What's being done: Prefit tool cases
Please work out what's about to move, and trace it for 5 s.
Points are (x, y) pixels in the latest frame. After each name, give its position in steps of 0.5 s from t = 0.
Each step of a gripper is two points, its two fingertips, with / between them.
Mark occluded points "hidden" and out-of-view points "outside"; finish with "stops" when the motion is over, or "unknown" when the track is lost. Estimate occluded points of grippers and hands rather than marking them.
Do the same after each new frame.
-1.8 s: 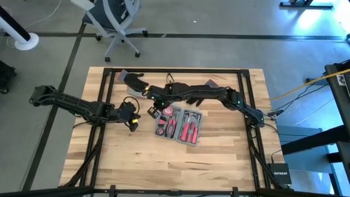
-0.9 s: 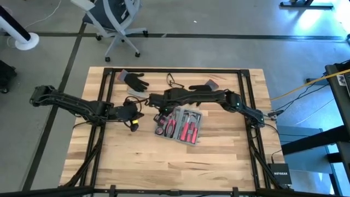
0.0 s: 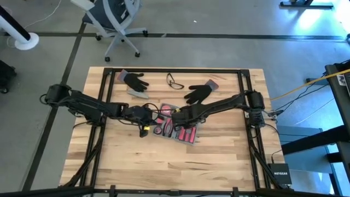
robot's left gripper: (155, 123)/(155, 123) (161, 109)/(161, 109) (156, 116)/(156, 116) (163, 120)/(163, 120) (162, 121)/(162, 121) (161, 121)/(161, 121) (161, 121)/(161, 121) (161, 120)/(161, 120) (163, 119)/(163, 119) (163, 118)/(163, 118) (162, 111)/(162, 111)
robot's right gripper: (189, 127)/(189, 127) (195, 114)/(195, 114) (185, 127)/(185, 127) (182, 127)/(182, 127) (184, 126)/(184, 126) (193, 126)/(193, 126) (190, 125)/(190, 125) (189, 121)/(189, 121) (190, 111)/(190, 111) (187, 115)/(187, 115) (189, 109)/(190, 108)

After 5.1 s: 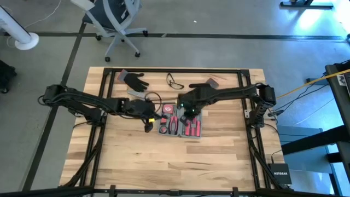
robot's left gripper: (160, 116)/(160, 116) (160, 116)/(160, 116) (159, 114)/(159, 114) (164, 112)/(164, 112) (167, 119)/(167, 119) (155, 120)/(155, 120) (154, 111)/(154, 111) (158, 113)/(158, 113) (159, 111)/(159, 111) (156, 107)/(156, 107) (145, 111)/(145, 111)
robot's right gripper: (189, 115)/(191, 113) (188, 122)/(194, 118) (182, 119)/(187, 117) (172, 115)/(173, 115) (165, 113)/(168, 112) (167, 111)/(171, 109) (181, 123)/(184, 121) (181, 140)/(181, 140) (201, 121)/(201, 121) (210, 119)/(210, 119) (203, 118)/(203, 118)

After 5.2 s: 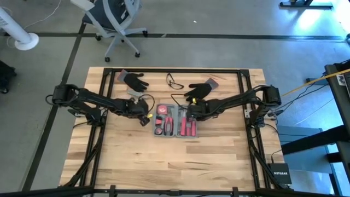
gray tool case: (176, 121) (164, 124) (164, 124) (164, 124) (164, 124) (164, 124) (164, 123) stops
robot's left gripper: (145, 113)/(145, 113) (141, 121)/(141, 121) (142, 119)/(142, 119) (133, 119)/(133, 119) (138, 123)/(138, 123) (139, 123)/(139, 123) (143, 123)/(143, 123) (145, 122)/(145, 122) (150, 112)/(150, 112) (158, 114)/(158, 114) (160, 119)/(160, 119)
robot's right gripper: (199, 118)/(199, 118) (185, 121)/(185, 121) (190, 123)/(190, 123) (192, 122)/(192, 122) (190, 121)/(190, 121) (188, 120)/(188, 120) (185, 123)/(185, 123) (186, 124)/(186, 124) (184, 124)/(184, 124) (178, 123)/(178, 123) (186, 119)/(186, 119)

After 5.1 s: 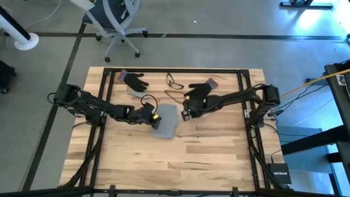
robot's left gripper: (160, 118)/(160, 118) (167, 119)/(167, 119) (167, 117)/(167, 117) (171, 125)/(171, 125) (171, 125)/(171, 125) (171, 127)/(171, 127) (170, 127)/(170, 127) (170, 129)/(170, 129) (168, 128)/(168, 128) (164, 124)/(164, 124) (147, 118)/(147, 118)
robot's right gripper: (191, 116)/(191, 116) (182, 115)/(182, 115) (176, 124)/(176, 124) (176, 119)/(176, 119) (186, 123)/(186, 123) (185, 120)/(185, 120) (177, 122)/(177, 122) (187, 121)/(187, 121) (177, 126)/(177, 126) (187, 122)/(187, 122) (183, 124)/(183, 124)

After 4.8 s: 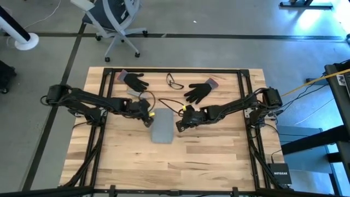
gray tool case: (162, 126) (164, 126) (170, 128) (173, 129) stops
robot's left gripper: (154, 117)/(154, 117) (151, 122)/(151, 122) (160, 126)/(160, 126) (161, 124)/(161, 124) (147, 129)/(147, 129) (149, 118)/(149, 118) (148, 113)/(148, 113) (141, 123)/(141, 123) (140, 117)/(140, 117) (134, 110)/(134, 110) (135, 112)/(135, 112)
robot's right gripper: (181, 124)/(181, 124) (185, 123)/(185, 123) (189, 125)/(189, 125) (195, 124)/(195, 124) (195, 111)/(195, 111) (204, 106)/(204, 106) (211, 114)/(211, 114) (211, 112)/(211, 112) (213, 105)/(213, 105) (217, 101)/(217, 101) (216, 103)/(216, 103)

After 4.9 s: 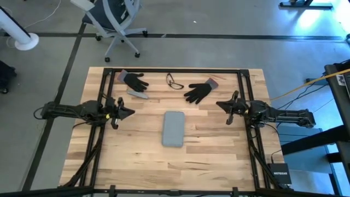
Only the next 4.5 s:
robot's left gripper: (135, 112)/(135, 112) (134, 119)/(134, 119) (135, 116)/(135, 116) stops

